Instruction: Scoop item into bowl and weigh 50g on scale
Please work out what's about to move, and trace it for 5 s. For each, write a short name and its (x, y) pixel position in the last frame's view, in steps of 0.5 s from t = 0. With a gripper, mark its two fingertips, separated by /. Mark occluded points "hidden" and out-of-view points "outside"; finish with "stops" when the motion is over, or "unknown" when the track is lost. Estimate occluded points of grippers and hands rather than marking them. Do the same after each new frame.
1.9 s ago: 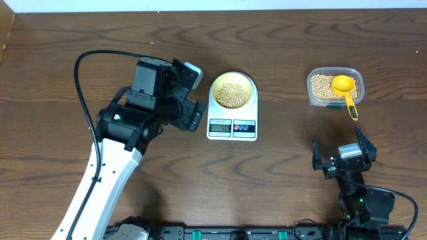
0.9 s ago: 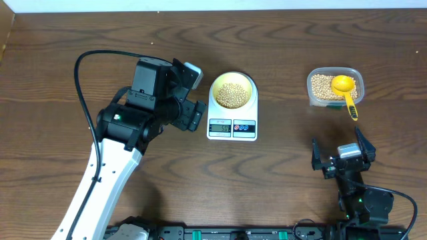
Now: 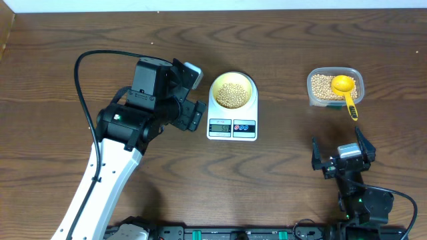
robot's left gripper: (178, 93)/(204, 107) (178, 93)/(204, 107) (178, 92)/(204, 107) (178, 92)/(204, 107) (178, 92)/(204, 107) (178, 92)/(204, 107) (178, 92)/(204, 107) (178, 92)/(204, 107) (178, 94)/(204, 109) (169, 110)/(196, 127) (165, 131)/(192, 148)

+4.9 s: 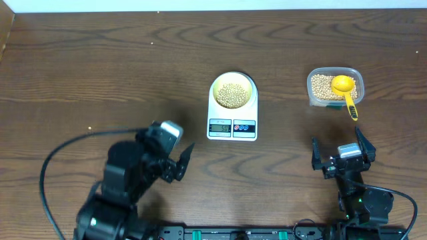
robot's left gripper: (166, 128)/(193, 144) (167, 132)/(194, 148) (161, 126)/(188, 139) (151, 127)/(180, 138) (136, 131)/(165, 134) (134, 135)/(162, 135) (130, 136)/(158, 135) stops

